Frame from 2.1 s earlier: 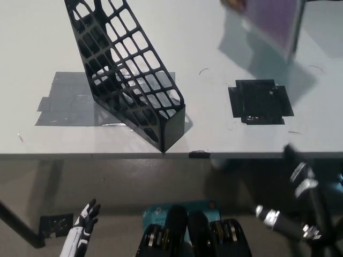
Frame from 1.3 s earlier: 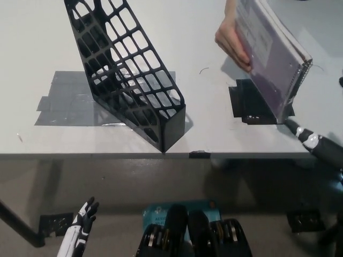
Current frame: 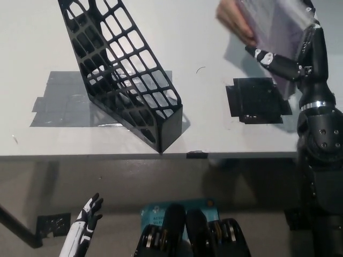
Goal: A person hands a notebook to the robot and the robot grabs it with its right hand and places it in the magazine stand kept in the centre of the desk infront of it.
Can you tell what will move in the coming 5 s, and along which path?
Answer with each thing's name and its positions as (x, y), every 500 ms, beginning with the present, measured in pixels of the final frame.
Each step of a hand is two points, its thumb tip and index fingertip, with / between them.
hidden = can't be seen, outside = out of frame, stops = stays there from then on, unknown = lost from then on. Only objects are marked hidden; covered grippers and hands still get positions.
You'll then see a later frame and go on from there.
purple spiral notebook: (277, 32) (268, 32) (255, 37) (236, 28) (225, 19) (200, 14) (174, 18) (175, 18) (198, 2) (195, 2) (166, 5)
left robot hand: (102, 215)/(103, 199) (103, 214)/(105, 197) (103, 209)/(104, 192) (103, 206)/(104, 188) (103, 203)/(103, 186) (104, 201)/(103, 184) (104, 199)/(104, 183) (106, 200)/(106, 182) (107, 200)/(106, 181) (107, 196)/(107, 178) (107, 194)/(107, 177)
right robot hand: (246, 48)/(302, 1) (251, 33)/(301, 16) (240, 41)/(289, 19) (255, 9)/(305, 1) (269, 0)/(311, 0) (250, 0)/(292, 0) (219, 0)/(258, 0) (210, 0)/(249, 0) outside outside outside
human hand: (264, 20)/(254, 37) (251, 22)/(241, 42) (238, 35)/(234, 58) outside outside outside outside outside outside outside outside

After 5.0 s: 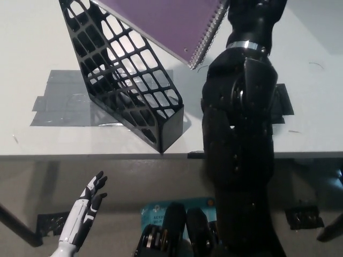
purple spiral notebook: (166, 5) (163, 9) (158, 12) (146, 19) (138, 25) (130, 30) (124, 37) (121, 47) (122, 51) (120, 67) (115, 74)
left robot hand: (107, 194)/(107, 177) (107, 191)/(107, 175) (107, 189)/(108, 173) (108, 185)/(109, 169) (108, 183)/(109, 168) (108, 181)/(110, 166) (109, 178)/(110, 163) (108, 177)/(110, 161) (108, 172)/(111, 157) (109, 170)/(113, 154) (108, 173)/(114, 151)
right robot hand: outside (203, 0)/(241, 0) (188, 0)/(228, 0) (166, 0)/(207, 0) (152, 0)/(193, 0) (138, 0)/(175, 0) (131, 0)/(166, 0) (115, 1)/(161, 0) (109, 11)/(174, 0) (117, 1)/(181, 0) (166, 0)/(230, 0)

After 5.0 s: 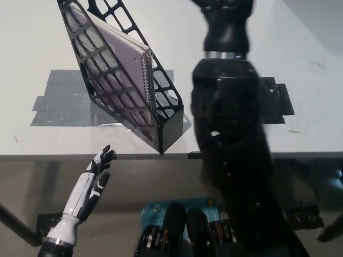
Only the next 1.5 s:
left robot hand: (108, 173)/(114, 151) (107, 181)/(114, 158) (105, 212)/(115, 186) (105, 230)/(116, 206)
right robot hand: (166, 0)/(230, 0) (261, 27)/(332, 12) (269, 157)/(332, 89) (246, 241)/(294, 198)

